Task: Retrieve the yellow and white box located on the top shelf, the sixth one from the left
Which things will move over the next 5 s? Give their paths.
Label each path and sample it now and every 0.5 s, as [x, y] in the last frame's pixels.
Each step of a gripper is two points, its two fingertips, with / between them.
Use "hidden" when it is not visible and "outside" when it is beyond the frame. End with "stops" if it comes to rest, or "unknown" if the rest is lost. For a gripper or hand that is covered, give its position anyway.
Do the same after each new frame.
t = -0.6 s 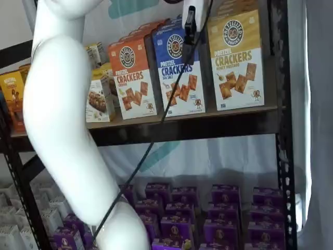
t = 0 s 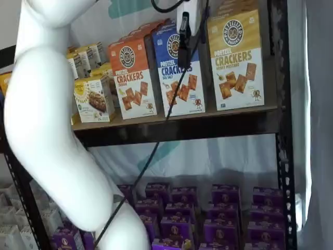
gripper: [184, 65]/[191, 49] [187, 50]/[195, 28] [198, 34]/[205, 9] [209, 33]/[214, 7] [214, 33]/[218, 10] [217, 32]/[221, 11] [220, 33]/[222, 13] [221, 35]/[223, 18] [222, 35]/[224, 20] [221, 39]/[223, 24] [220, 38]/[222, 25]

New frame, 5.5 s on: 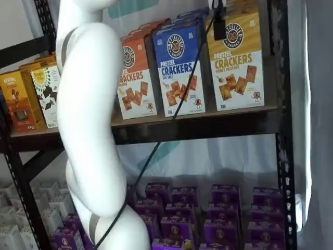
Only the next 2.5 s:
yellow and white pretzel crackers box: [237, 63] [236, 61] [232, 57] [224, 61] [208, 72] [181, 89]
gripper: [221, 36]/[222, 24] [221, 34]/[222, 22] [218, 28]/[220, 17] [211, 28]/[213, 15] [192, 39]/[196, 28] [163, 57]/[170, 46]

